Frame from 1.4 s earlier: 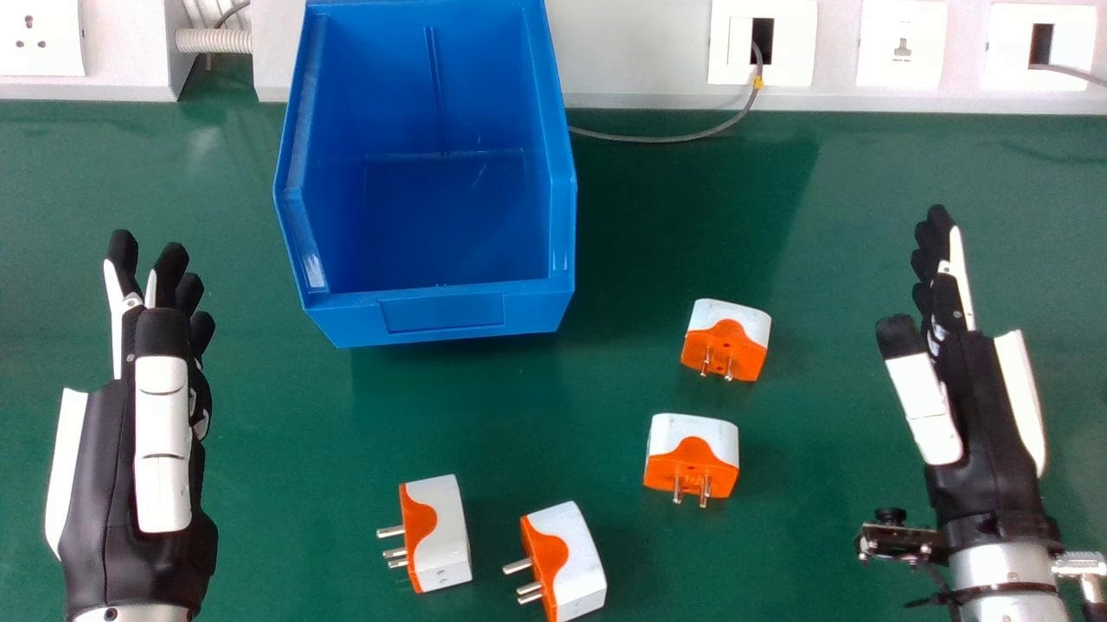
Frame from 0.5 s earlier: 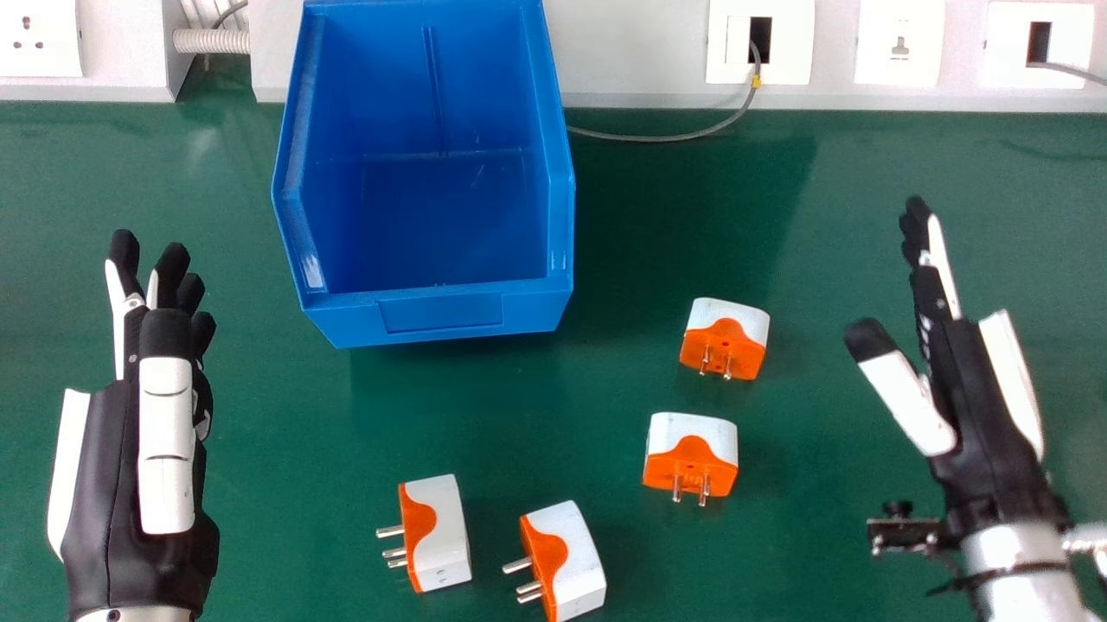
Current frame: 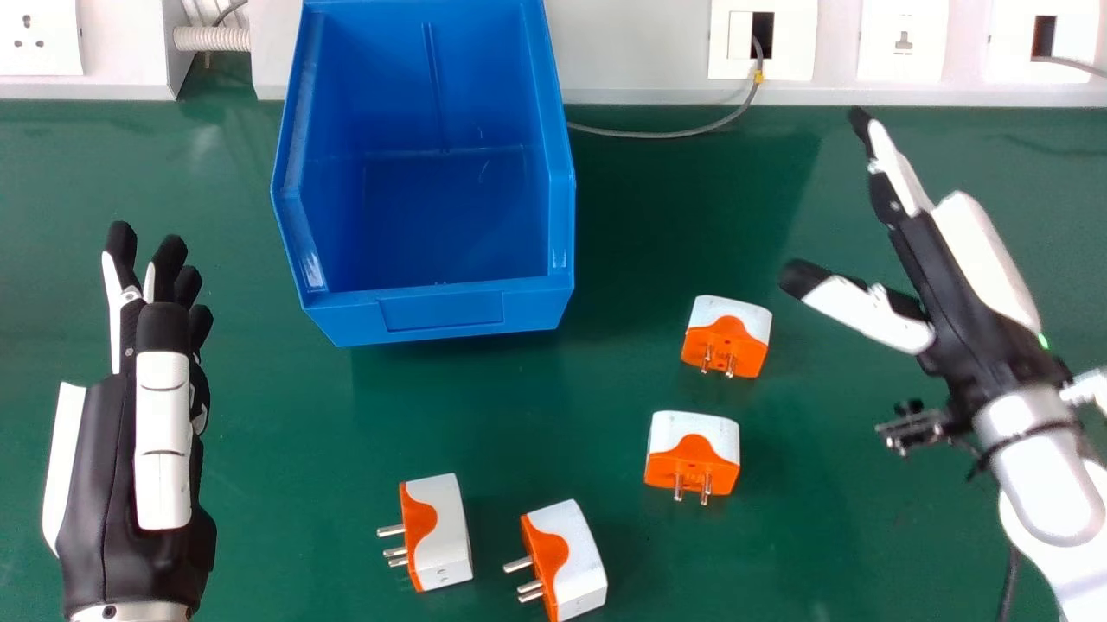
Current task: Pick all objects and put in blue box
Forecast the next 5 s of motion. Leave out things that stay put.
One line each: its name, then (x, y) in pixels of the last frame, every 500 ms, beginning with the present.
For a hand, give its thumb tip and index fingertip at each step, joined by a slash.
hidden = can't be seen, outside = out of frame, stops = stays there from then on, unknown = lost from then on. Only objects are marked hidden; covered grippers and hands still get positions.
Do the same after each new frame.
left robot hand: (163, 309)/(121, 226) (159, 306)/(115, 226) (155, 304)/(110, 225) (153, 299)/(107, 222) (152, 294)/(107, 218) (150, 289)/(106, 214) (146, 283)/(98, 210) (144, 280)/(95, 207) (145, 280)/(92, 206) (140, 272)/(88, 195) (133, 262)/(83, 181)
right robot hand: (789, 275)/(856, 114) (757, 296)/(809, 139) (725, 316)/(761, 163) (709, 342)/(737, 193) (702, 371)/(728, 227) (699, 392)/(724, 252) (709, 385)/(734, 247) (714, 386)/(738, 255) (710, 390)/(736, 260) (711, 388)/(724, 267) (712, 384)/(710, 275)

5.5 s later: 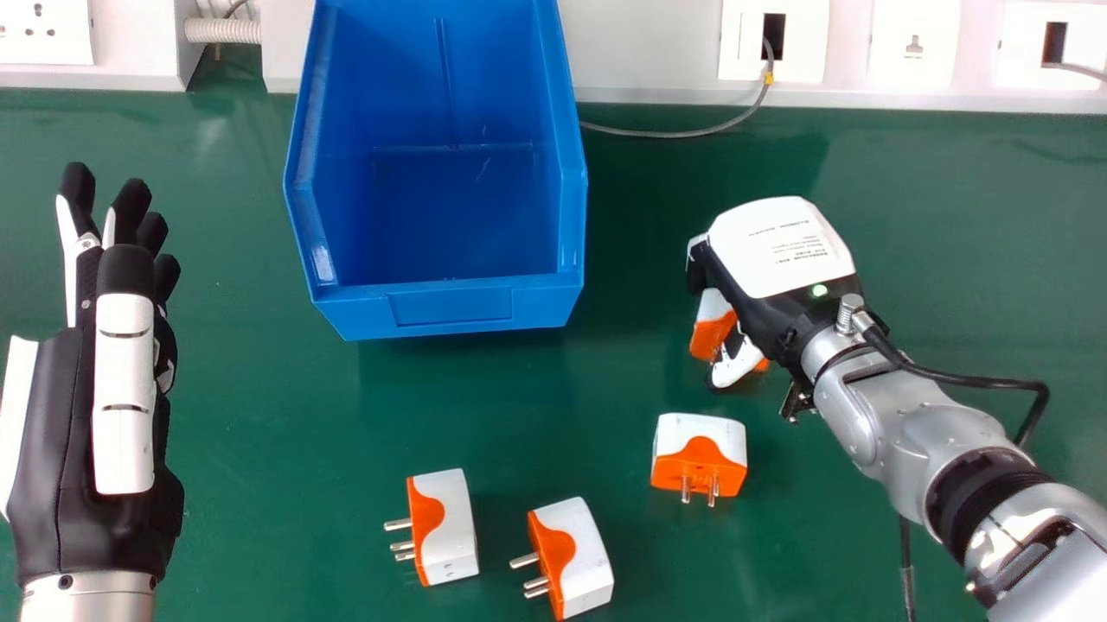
white and orange plug adapter: (733, 330) (753, 282) (772, 234) (731, 262) (649, 343) (527, 330) (379, 256) (353, 185) (396, 165) (432, 166) (452, 171)
left robot hand: (126, 252)/(78, 168) (119, 257)/(66, 174) (112, 261)/(55, 181) (114, 261)/(55, 181) (121, 257)/(63, 176) (128, 252)/(68, 171) (133, 245)/(71, 164) (132, 242)/(68, 164) (129, 252)/(64, 175) stops
right robot hand: (714, 380)/(695, 283) (734, 335)/(721, 237) (753, 289)/(746, 191) (710, 325)/(700, 219) (625, 414)/(606, 297) (507, 405)/(474, 283) (367, 332)/(315, 207) (349, 258)/(296, 150) (396, 229)/(348, 134) (424, 225)/(374, 122) (430, 232)/(373, 106)

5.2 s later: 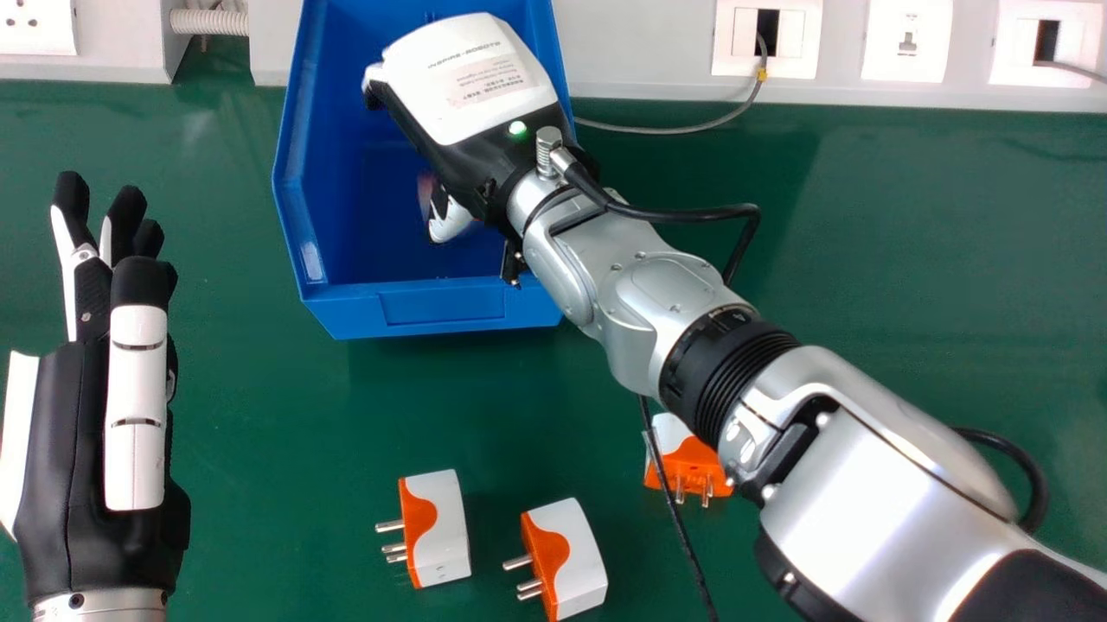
white and orange plug adapter: (694, 456) (694, 456) (694, 456) (694, 456) (694, 456) (694, 456) (683, 453) (673, 446) (666, 447) (666, 441) (671, 433)
left robot hand: (144, 263)/(71, 176) (159, 257)/(83, 175) (178, 251)/(99, 171) (179, 253)/(102, 175) (180, 256)/(105, 179) (182, 259)/(109, 183) (173, 251)/(100, 173) (166, 244)/(97, 167) (159, 230)/(90, 149) (164, 228)/(92, 145) (174, 230)/(96, 144)
right robot hand: (432, 235)/(372, 100) (401, 209)/(332, 0) (431, 302)/(355, 66) (505, 371)/(461, 147) (578, 439)/(568, 228) (652, 508)/(675, 309) (652, 524)/(656, 340) (642, 515)/(635, 343) (635, 518)/(621, 371) (634, 504)/(618, 393) (638, 494)/(620, 385)

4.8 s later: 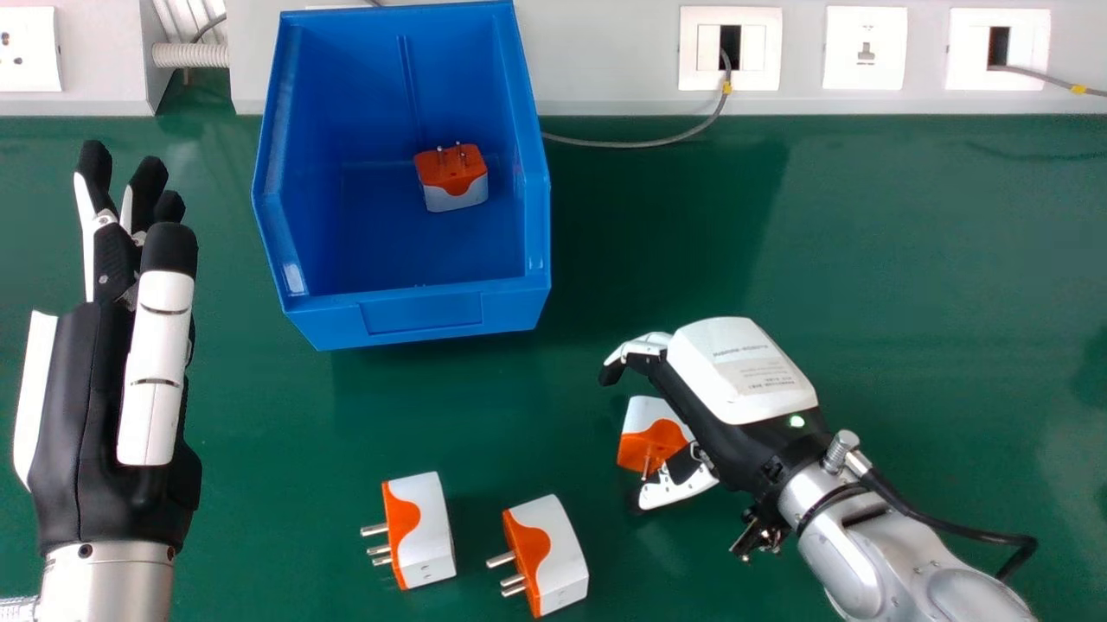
white and orange plug adapter: (664, 439) (681, 423) (685, 402) (682, 351) (642, 353) (505, 366) (426, 261) (401, 161) (422, 163) (439, 174) (451, 184)
left robot hand: (169, 230)/(95, 145) (182, 230)/(97, 143) (181, 231)/(93, 148) (184, 234)/(97, 150) (181, 230)/(98, 149) (188, 225)/(101, 141) (193, 225)/(105, 141) (188, 225)/(103, 142) (192, 233)/(110, 150) stops
right robot hand: (631, 501)/(607, 378) (649, 484)/(638, 394) (651, 461)/(644, 374) (643, 414)/(635, 306) (603, 422)/(583, 303) (471, 450)/(421, 322) (399, 342)/(347, 221) (372, 228)/(336, 121) (394, 219)/(360, 123) (405, 223)/(383, 132) (382, 225)/(355, 60)

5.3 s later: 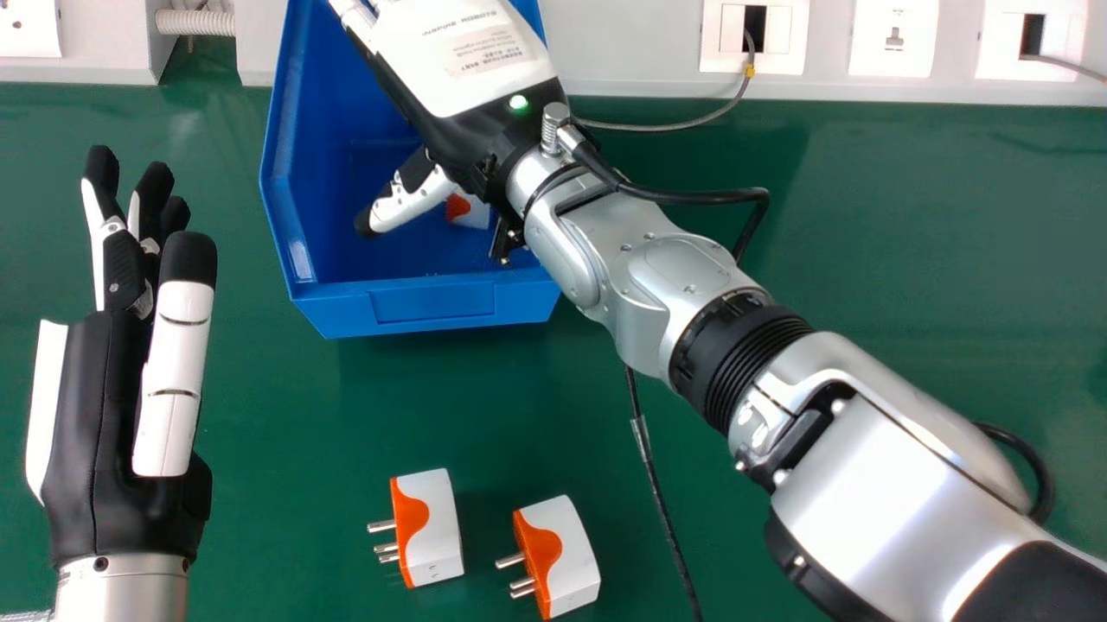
white and orange plug adapter: (553, 558) (553, 558) (553, 558) (553, 558) (553, 558) (553, 558) (551, 558) (548, 558) (540, 552) (533, 546) (535, 538)
left robot hand: (190, 238)/(100, 150) (191, 244)/(104, 160) (191, 252)/(105, 171) (189, 263)/(106, 181) (195, 267)/(105, 185) (195, 260)/(105, 176) (191, 252)/(105, 167) (187, 246)/(103, 162) (181, 238)/(96, 151) (176, 230)/(90, 142) (171, 228)/(86, 140)
right robot hand: (362, 226)/(329, 0) (380, 292)/(352, 38) (452, 411)/(431, 140) (572, 578)/(546, 305) (616, 620)/(547, 401) (601, 620)/(513, 431) (574, 620)/(491, 433) (553, 620)/(478, 434) (547, 617)/(486, 469) (542, 613)/(493, 501) (547, 606)/(495, 493)

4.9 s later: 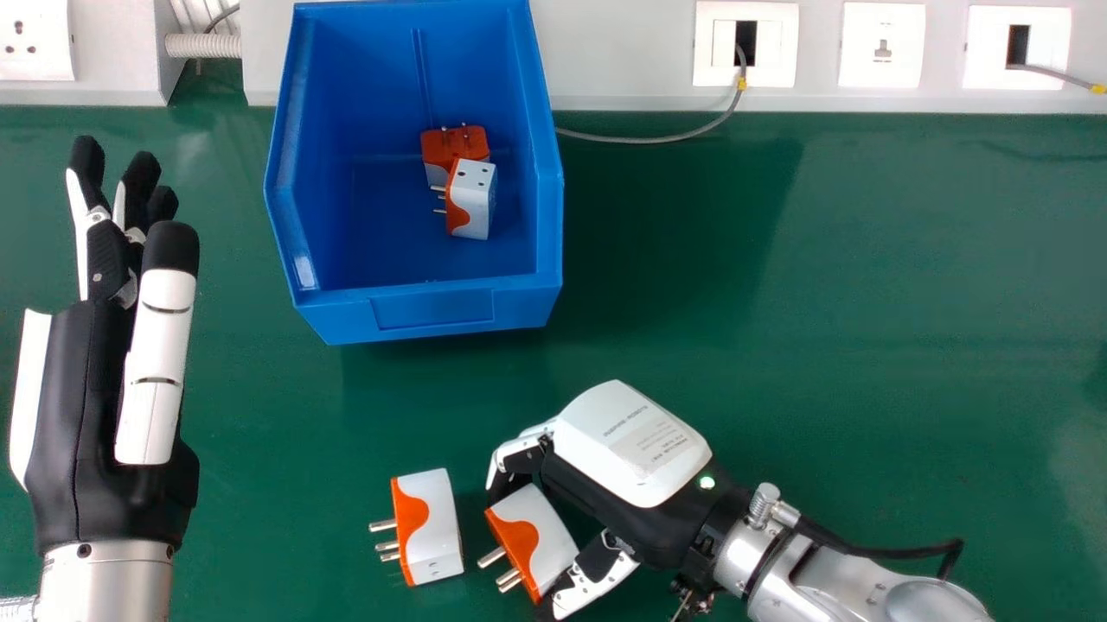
white and orange plug adapter: (531, 543) (562, 510) (563, 424) (448, 345) (387, 233) (367, 149) (379, 152) (395, 159) (396, 188) (398, 218) (398, 219)
left robot hand: (171, 228)/(86, 140) (170, 228)/(82, 142) (172, 229)/(86, 143) (173, 228)/(88, 146) (175, 233)/(91, 150) (177, 239)/(93, 156) (175, 245)/(89, 162) (172, 250)/(83, 167) (177, 248)/(87, 164) (183, 245)/(90, 161) (189, 249)/(90, 161)
right robot hand: (543, 610)/(491, 498) (574, 579)/(524, 465) (566, 499)/(523, 376) (452, 425)/(405, 298) (400, 309)/(349, 183) (387, 220)/(332, 97) (398, 222)/(347, 97) (408, 223)/(364, 94) (396, 201)/(343, 49) (383, 179)/(321, 3) (396, 278)/(339, 5)

